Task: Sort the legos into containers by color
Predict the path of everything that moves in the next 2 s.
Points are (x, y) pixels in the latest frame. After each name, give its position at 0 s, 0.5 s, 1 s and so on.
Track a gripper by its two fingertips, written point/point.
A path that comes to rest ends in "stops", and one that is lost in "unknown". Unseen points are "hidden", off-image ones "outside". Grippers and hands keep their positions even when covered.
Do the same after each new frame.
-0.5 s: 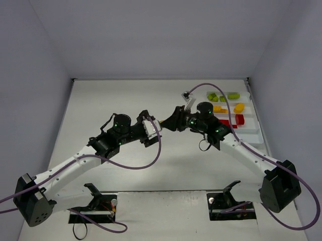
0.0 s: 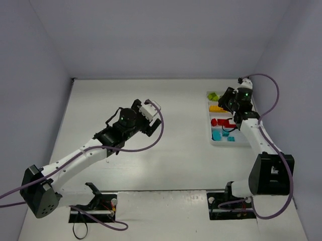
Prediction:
robot's left gripper: (146, 111)/(157, 122) (132, 109)/(146, 116) (128, 108)/(142, 113) (113, 102)/(128, 103) (100, 108)/(117, 108)
robot's right gripper: (219, 101)/(223, 102) (225, 104)/(232, 107) (222, 96)/(234, 100) (197, 110)/(212, 105) (186, 144)/(194, 130)

